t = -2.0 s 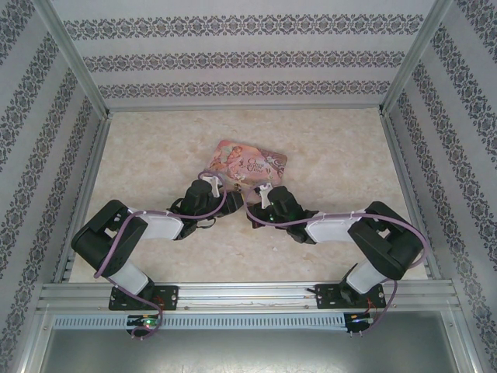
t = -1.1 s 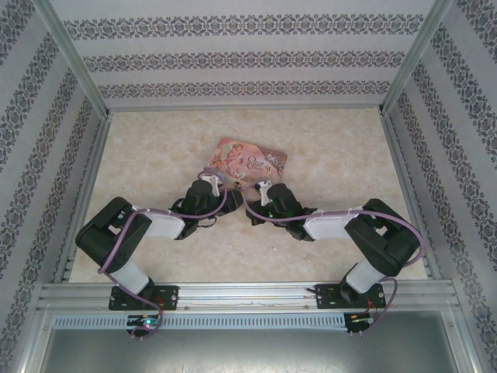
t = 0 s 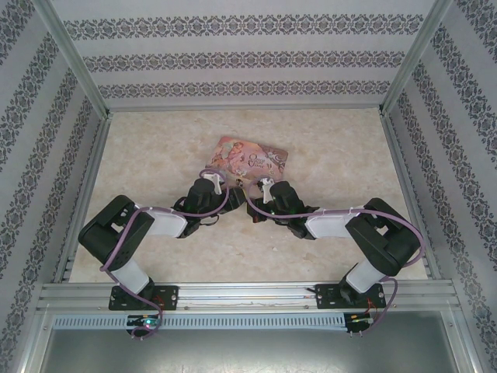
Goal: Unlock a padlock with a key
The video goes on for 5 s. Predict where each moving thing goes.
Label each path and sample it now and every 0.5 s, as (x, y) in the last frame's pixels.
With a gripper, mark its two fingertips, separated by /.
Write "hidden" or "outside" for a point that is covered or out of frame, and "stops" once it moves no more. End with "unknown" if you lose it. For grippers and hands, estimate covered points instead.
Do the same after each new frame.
robot's right gripper: (246, 204)/(246, 204) (249, 203)/(249, 203) (251, 203)/(251, 203) (251, 203)/(251, 203) (251, 202)/(251, 202) (252, 201)/(252, 201) (253, 202)/(253, 202) (252, 200)/(252, 200) (251, 196)/(251, 196) stops

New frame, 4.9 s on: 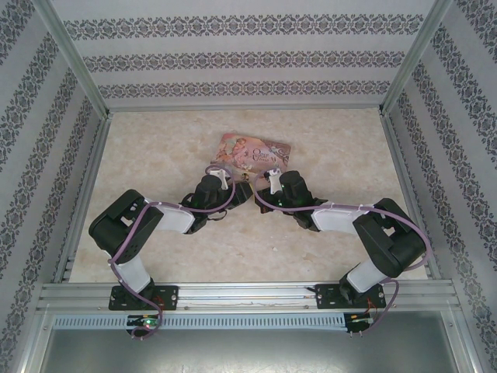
pink illustrated tin box: (252, 160) (254, 162) (251, 163) (250, 164) (249, 165) (249, 165) (249, 165) (248, 166) (247, 167) (246, 168) (244, 173)
robot's left gripper: (251, 190)/(255, 188) (252, 197)/(255, 195) (245, 201)/(252, 195) (229, 202)/(236, 196) (224, 204)/(228, 196) (231, 203)/(233, 194) (241, 199)/(242, 190) (244, 196)/(245, 190) (243, 194)/(244, 193) (241, 195)/(241, 193) (240, 197)/(240, 196)
robot's right gripper: (253, 193)/(253, 193) (253, 201)/(253, 201) (251, 201)/(251, 201) (249, 199)/(249, 199) (247, 201)/(247, 201) (247, 201)/(247, 201) (247, 201)/(247, 201) (246, 201)/(247, 201) (247, 199)/(251, 200) (256, 201)/(268, 193) (256, 214)/(271, 186)

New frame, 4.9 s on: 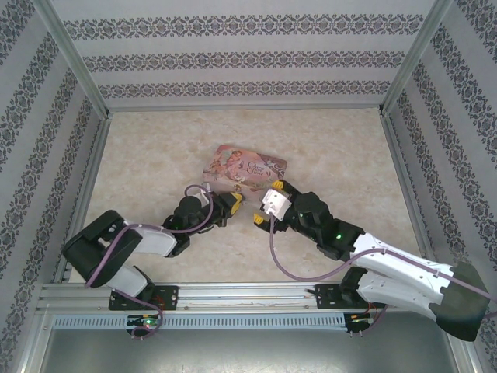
small blue padlock: (239, 197) (232, 200) hidden hidden hidden hidden hidden hidden hidden (239, 206) (243, 210)
small metal key: (242, 204) (235, 206) hidden hidden hidden hidden hidden hidden hidden hidden (248, 214)
robot's left gripper: (241, 197)/(241, 197) (233, 199)/(234, 198) (231, 199)/(231, 198) (230, 199)/(231, 198) (230, 199)/(231, 198) (229, 197)/(230, 197) (230, 195)/(230, 194) (235, 201)/(235, 200) (239, 207)/(239, 206) (237, 211)/(240, 203) (204, 199)/(211, 189)
robot's right gripper: (256, 213)/(271, 187) (252, 219)/(257, 194) (242, 220)/(242, 202) (236, 213)/(236, 203) (235, 208)/(235, 202) (234, 202)/(234, 202) (234, 200)/(234, 200) (237, 207)/(237, 207) (241, 214)/(241, 213) (241, 213)/(241, 213) (247, 216)/(247, 216)

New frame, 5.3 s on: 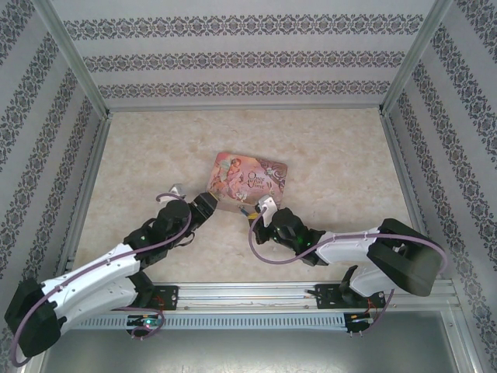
robot's left gripper: (205, 206)/(214, 197) (221, 215)/(229, 206) (233, 217)/(239, 209) (240, 217)/(244, 211) (243, 214)/(245, 210) stops

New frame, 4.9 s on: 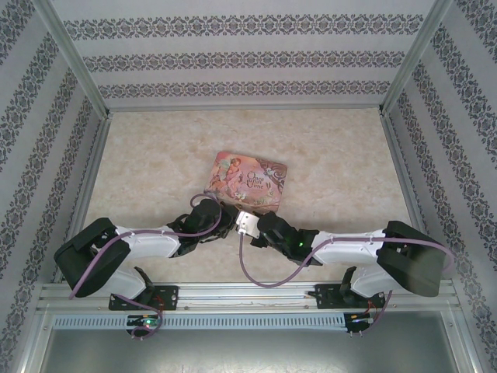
robot's right gripper: (246, 223)/(249, 217) (244, 224)/(246, 219) (242, 219)/(242, 219) (240, 216)/(240, 216) (240, 215)/(240, 215) (239, 212)/(239, 212) (239, 210)/(239, 210) (245, 208)/(255, 199) (246, 224)/(252, 212) (244, 220)/(247, 213) (244, 218)/(245, 215)

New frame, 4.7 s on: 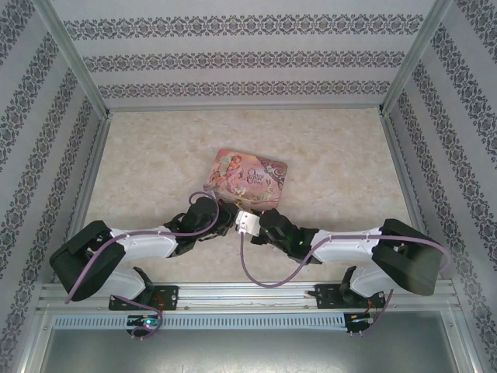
small blue padlock: hidden hidden hidden (243, 209) (250, 211) (259, 213) (250, 214) (249, 211) (252, 204) stops
small metal key: hidden hidden hidden hidden (255, 217) (264, 220) (245, 219) (244, 215) (248, 211) stops
robot's left gripper: (242, 209)/(242, 208) (241, 209)/(242, 208) (241, 208)/(241, 207) (240, 210)/(242, 206) (226, 210)/(232, 200) (205, 197)/(218, 188) (190, 188)/(207, 178) (207, 192)/(224, 183) (214, 200)/(226, 193) (204, 198)/(217, 190) (220, 182)/(228, 178)
robot's right gripper: (245, 220)/(247, 215) (243, 217)/(244, 215) (244, 214)/(244, 214) (244, 214)/(244, 214) (254, 219)/(254, 219) (263, 221)/(263, 221) (264, 220)/(273, 222) (266, 204)/(282, 207) (262, 186)/(276, 189) (267, 193)/(279, 195) (251, 199)/(261, 199)

